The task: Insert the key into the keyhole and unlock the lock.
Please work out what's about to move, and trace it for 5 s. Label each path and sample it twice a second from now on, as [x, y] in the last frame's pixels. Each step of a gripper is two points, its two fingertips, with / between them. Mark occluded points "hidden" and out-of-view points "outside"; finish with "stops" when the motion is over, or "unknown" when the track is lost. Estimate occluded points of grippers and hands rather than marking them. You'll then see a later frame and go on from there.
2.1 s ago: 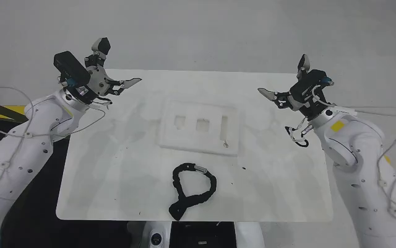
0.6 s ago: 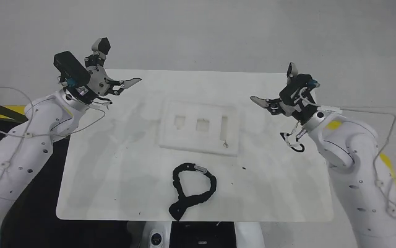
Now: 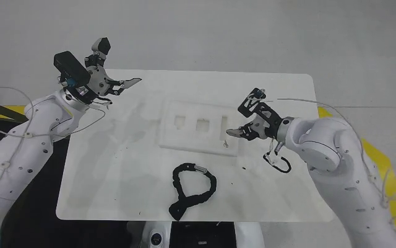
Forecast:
small metal key: [225, 144] hidden [225, 144] [225, 144] hidden hidden hidden [232, 124] [223, 123] stops
white foam tray: [199, 128] [199, 128] [199, 128] [200, 128] [200, 127] [203, 125] [207, 122] stops
robot's left gripper: [105, 38]/[141, 80] [105, 38]/[141, 80] [105, 38]/[141, 80] [105, 38]/[141, 80] [105, 38]/[141, 80] [105, 38]/[141, 80] [105, 38]/[141, 80] [105, 38]/[141, 80] [105, 38]/[141, 80] [110, 39]/[145, 83] [165, 98]/[173, 147]
robot's right gripper: [226, 135]/[251, 103] [214, 158]/[234, 126] [211, 165]/[229, 133] [216, 155]/[225, 139] [224, 144]/[225, 143] [228, 137]/[228, 137] [239, 128]/[240, 127] [232, 122]/[233, 122] [223, 126]/[223, 126] [226, 123]/[227, 122] [226, 123]/[227, 122]

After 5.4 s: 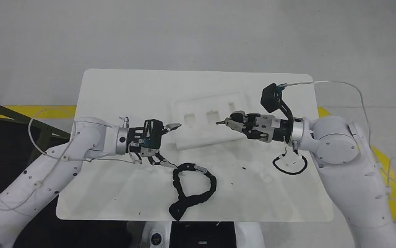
small metal key: [223, 122] [223, 122] [223, 122] [223, 122] [223, 122] [223, 122] [223, 122] [223, 123] [222, 124] [212, 133] [195, 136]
black chain lock: [192, 190] [192, 190] [192, 190] [192, 190] [192, 190] [192, 190] [192, 190] [192, 189] [190, 186] [188, 164] [186, 157]
robot's left gripper: [180, 123]/[177, 169] [184, 125]/[180, 169] [187, 131]/[181, 175] [198, 154]/[186, 194] [201, 154]/[189, 192] [202, 156]/[191, 186] [201, 162]/[196, 179] [200, 168]/[200, 170] [201, 159]/[201, 161] [188, 136]/[188, 138] [182, 129]/[183, 131]
robot's right gripper: [226, 123]/[227, 122] [226, 123]/[227, 122] [226, 123]/[227, 122] [226, 123]/[227, 122] [226, 123]/[227, 122] [226, 123]/[227, 122] [226, 123]/[227, 122] [226, 123]/[227, 122] [226, 123]/[226, 123] [216, 133]/[216, 133] [196, 138]/[196, 138]

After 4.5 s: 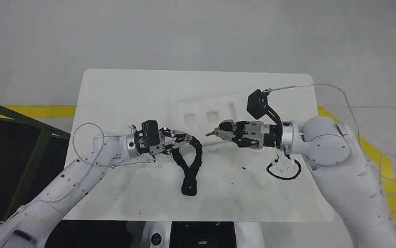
small metal key: [212, 133] [195, 136] [189, 131] [189, 130] [186, 131] [186, 130] [187, 129] stops
black chain lock: [188, 164] [186, 157] [187, 155] [187, 156] [187, 156] [187, 156] [187, 156] [187, 156] [187, 156] [184, 151] [184, 151]
robot's left gripper: [188, 136]/[188, 138] [182, 129]/[183, 131] [182, 130]/[182, 132] [182, 130]/[183, 133] [182, 130]/[183, 133] [182, 130]/[183, 133] [182, 130]/[183, 133] [182, 130]/[183, 133] [182, 130]/[183, 133] [178, 123]/[179, 125] [178, 124]/[179, 126]
robot's right gripper: [216, 133]/[216, 133] [196, 138]/[196, 138] [192, 131]/[192, 131] [192, 132]/[192, 132] [188, 132]/[188, 131] [189, 131]/[189, 130] [191, 130]/[191, 129] stops

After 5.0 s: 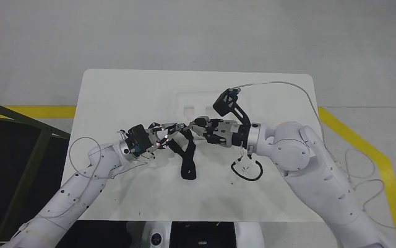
small metal key: [187, 127] [187, 126] [185, 124] [185, 124] [183, 124] [182, 125] [183, 124] [183, 124] [185, 125] [189, 127] [197, 130]
black chain lock: [184, 151] [184, 151] [184, 151] [184, 151] [184, 151] [184, 151] [184, 151] [184, 151] [184, 152] [186, 154] [188, 158]
robot's left gripper: [178, 124]/[179, 126] [178, 124]/[179, 126] [178, 124]/[179, 126] [178, 124]/[179, 126] [178, 124]/[179, 126] [178, 124]/[179, 126] [178, 124]/[179, 126] [178, 124]/[179, 126] [179, 125]/[180, 127] [185, 131]/[186, 134] [195, 136]/[195, 138]
robot's right gripper: [191, 128]/[192, 127] [189, 126]/[189, 126] [186, 124]/[187, 124] [187, 125]/[187, 124] [182, 126]/[183, 125] [181, 126]/[181, 126] [181, 127]/[181, 127] [174, 140]/[195, 117] [189, 160]/[197, 119] [201, 162]/[204, 116] [203, 165]/[204, 117]

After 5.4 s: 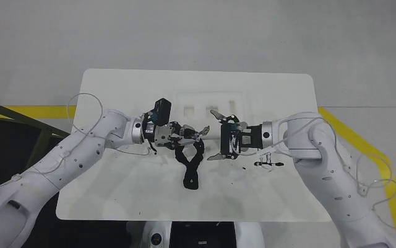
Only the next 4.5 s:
small metal key: [204, 132] [205, 137] [205, 137] [203, 137] [199, 135] [197, 135] [190, 141] [181, 148] [183, 145] [183, 145]
black chain lock: [190, 161] [190, 164] [190, 165] [190, 165] [187, 162] [183, 160] [179, 160] [174, 160] stops
robot's left gripper: [197, 136]/[196, 138] [197, 141]/[197, 143] [198, 142]/[197, 145] [197, 142]/[196, 144] [192, 139]/[192, 141] [189, 136]/[189, 138] [174, 136]/[174, 138] [170, 148]/[170, 150] [168, 127]/[169, 156] [138, 77]/[156, 116]
robot's right gripper: [209, 163]/[209, 115] [205, 151]/[206, 118] [203, 140]/[204, 131] [200, 137]/[200, 136] [197, 135]/[197, 134] [190, 139]/[191, 135] [197, 153]/[209, 114] [201, 151]/[216, 112] [205, 147]/[220, 109] [231, 130]/[254, 90]

